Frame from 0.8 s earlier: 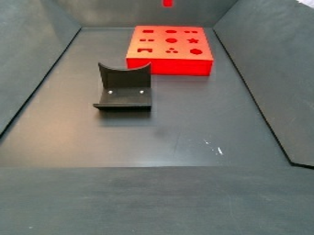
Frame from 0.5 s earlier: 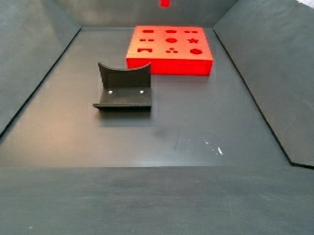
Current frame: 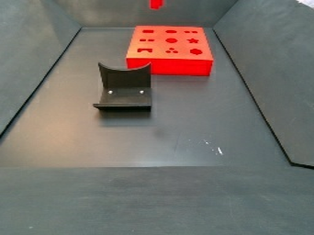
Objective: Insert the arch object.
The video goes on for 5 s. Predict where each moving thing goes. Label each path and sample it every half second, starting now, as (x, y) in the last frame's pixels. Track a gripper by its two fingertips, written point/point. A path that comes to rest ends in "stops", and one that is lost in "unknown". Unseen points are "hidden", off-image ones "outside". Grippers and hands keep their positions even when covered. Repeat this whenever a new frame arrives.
red arch peg: (156, 4) (152, 7) (146, 14) (140, 19) (134, 20) (131, 20) (135, 20) (138, 22) (141, 24) (143, 26) (144, 26)

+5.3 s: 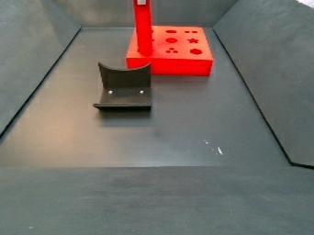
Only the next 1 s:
red arch peg: (143, 26) (145, 27) (145, 36)
robot gripper: (142, 4)/(143, 1) (143, 8)/(144, 4) (144, 26)/(145, 22)

